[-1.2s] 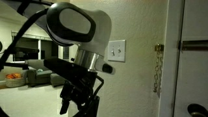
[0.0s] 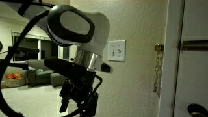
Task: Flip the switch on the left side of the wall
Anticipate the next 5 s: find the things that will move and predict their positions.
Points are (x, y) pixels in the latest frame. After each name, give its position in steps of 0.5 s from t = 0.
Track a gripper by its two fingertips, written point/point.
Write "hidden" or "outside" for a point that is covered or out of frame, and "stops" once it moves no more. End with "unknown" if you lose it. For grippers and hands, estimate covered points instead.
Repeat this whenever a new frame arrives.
black robot gripper: (62, 112)/(82, 116) (68, 98)/(84, 111) (79, 84)/(92, 91) (88, 72)/(99, 76) (91, 67)/(102, 71) (95, 63)/(105, 66) (98, 59)/(108, 61) (103, 53)/(111, 54) (106, 52)/(113, 52) (109, 53)/(113, 53) (109, 52)/(111, 51)

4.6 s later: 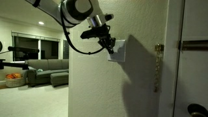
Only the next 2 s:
black robot gripper: (110, 54)/(112, 53) (109, 51)/(111, 51) (108, 48)/(110, 48) (102, 53)/(107, 54) (94, 63)/(102, 66)

